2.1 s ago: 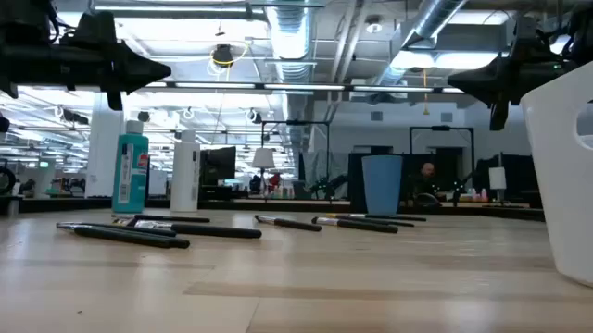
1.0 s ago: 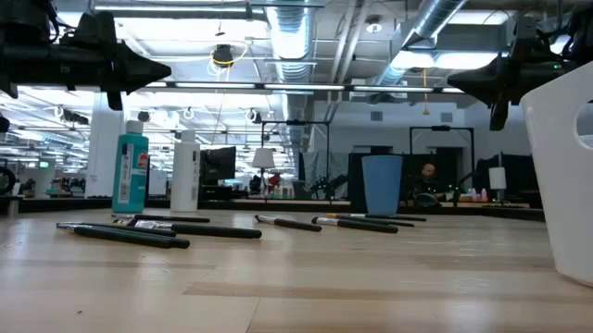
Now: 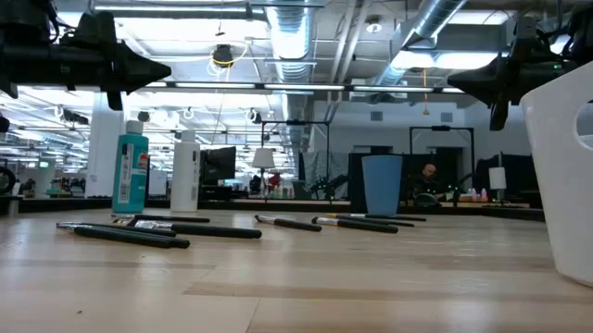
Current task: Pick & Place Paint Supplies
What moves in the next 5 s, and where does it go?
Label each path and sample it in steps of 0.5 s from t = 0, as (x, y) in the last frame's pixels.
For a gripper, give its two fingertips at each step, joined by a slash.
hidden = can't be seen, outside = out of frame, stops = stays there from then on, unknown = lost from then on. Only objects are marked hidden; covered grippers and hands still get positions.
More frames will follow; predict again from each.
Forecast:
robot's left gripper: (172, 73)/(172, 73) (172, 71)/(172, 70) (162, 31)/(161, 29) outside (174, 48)/(182, 30) (107, 84)/(122, 74) (98, 119)/(111, 111) (101, 135)/(123, 127) (135, 111)/(152, 94) (115, 119)/(133, 108) (113, 134)/(136, 126)

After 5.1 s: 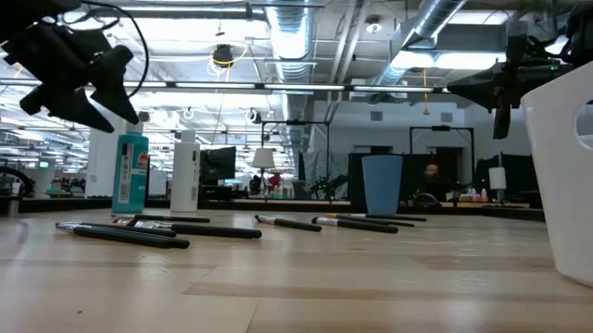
teal paint bottle: (131, 170) (131, 170) (131, 170) (131, 170) (131, 170) (131, 170) (131, 170) (131, 170) (134, 170) (138, 170) (161, 166)
robot's left gripper: (116, 130)/(138, 122) (101, 152)/(128, 141) (114, 132)/(140, 124) (107, 147)/(135, 139) (106, 150)/(140, 139) (110, 159)/(144, 151) (117, 168)/(149, 160) (120, 166)/(153, 158) (123, 167)/(150, 163) (127, 169)/(147, 166) (164, 166)/(178, 158)

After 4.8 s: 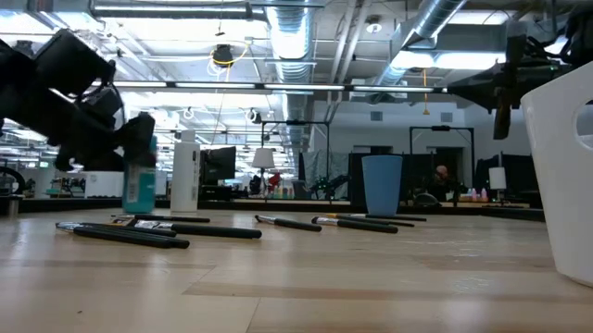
teal paint bottle: (140, 170) (182, 139) (211, 96) (217, 80) (219, 87) (219, 87) (220, 85) (220, 83) stops
robot's left gripper: (142, 169)/(159, 164) (189, 147)/(198, 134) (218, 90)/(223, 73) (221, 83)/(226, 68) (223, 90)/(229, 75) (223, 90)/(229, 75) (225, 88)/(228, 73) stops
robot's right gripper: (447, 89)/(447, 89) (450, 64)/(450, 66) (409, 25)/(410, 35) (339, 8)/(341, 22) outside/(263, 2) (229, 4)/(229, 21) outside/(226, 17) (214, 17)/(213, 34) (215, 20)/(214, 36) (209, 26)/(208, 41) (205, 32)/(204, 44)

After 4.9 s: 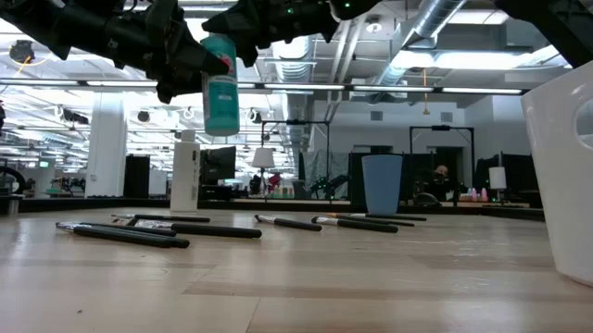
teal paint bottle: (220, 81) (221, 72) (221, 62) (289, 5) hidden hidden hidden hidden hidden hidden (578, 74)
robot's left gripper: (225, 85)/(229, 70) (226, 85)/(229, 70) (226, 85)/(230, 66) (221, 70)/(224, 47) (213, 46)/(215, 21) (213, 45)/(215, 20) (211, 49)/(216, 25) stops
robot's right gripper: (205, 30)/(203, 44) (205, 34)/(204, 42) (212, 10)/(210, 19) outside outside outside outside outside outside outside outside

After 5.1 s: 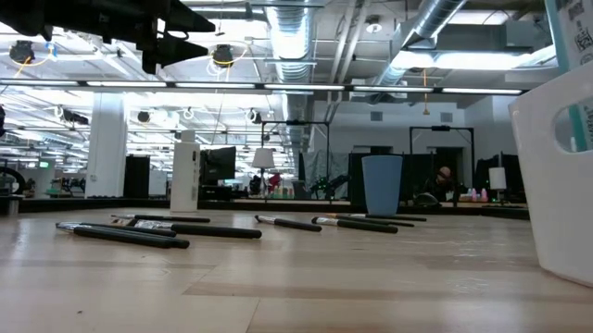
teal paint bottle: (578, 74) (568, 93) (569, 106) (574, 109) stops
white paint bottle: (185, 173) (185, 173) (185, 173) (185, 173) (185, 173) (185, 173) (185, 173) (185, 173) (186, 173) (190, 173) (202, 174)
robot's left gripper: (209, 51)/(216, 29) (209, 51)/(216, 29) (209, 48)/(216, 26) (209, 44)/(216, 21) (196, 41)/(209, 31) (170, 101)/(190, 97) (166, 131)/(186, 127) (163, 146)/(185, 140) (175, 162)/(196, 157) (183, 170)/(203, 166) (197, 176)/(211, 174)
robot's right gripper: outside outside outside outside outside outside outside/(416, 3) outside/(403, 20) (387, 1)/(400, 25) (383, 9)/(396, 31) (380, 15)/(393, 37)

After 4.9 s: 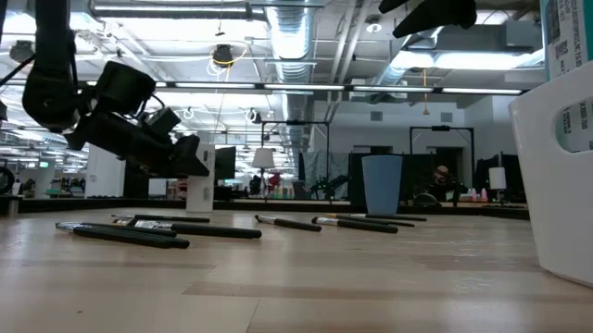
white paint bottle: (201, 174) (209, 164) (230, 122) (240, 105) (243, 105) (243, 105) (246, 106) (253, 108) (252, 109) (252, 106) (254, 92)
robot's left gripper: (194, 177)/(210, 174) (205, 175)/(215, 172) (227, 118)/(232, 108) (240, 111)/(244, 99) (240, 111)/(245, 100) (240, 112)/(245, 100) (243, 114)/(247, 103) (250, 114)/(254, 105) stops
robot's right gripper: (380, 15)/(393, 37) (379, 17)/(390, 37) outside/(333, 18) outside/(261, 14) (226, 26)/(234, 42) (227, 41)/(234, 53) (233, 48)/(240, 62) (234, 51)/(240, 66) (238, 59)/(242, 71) stops

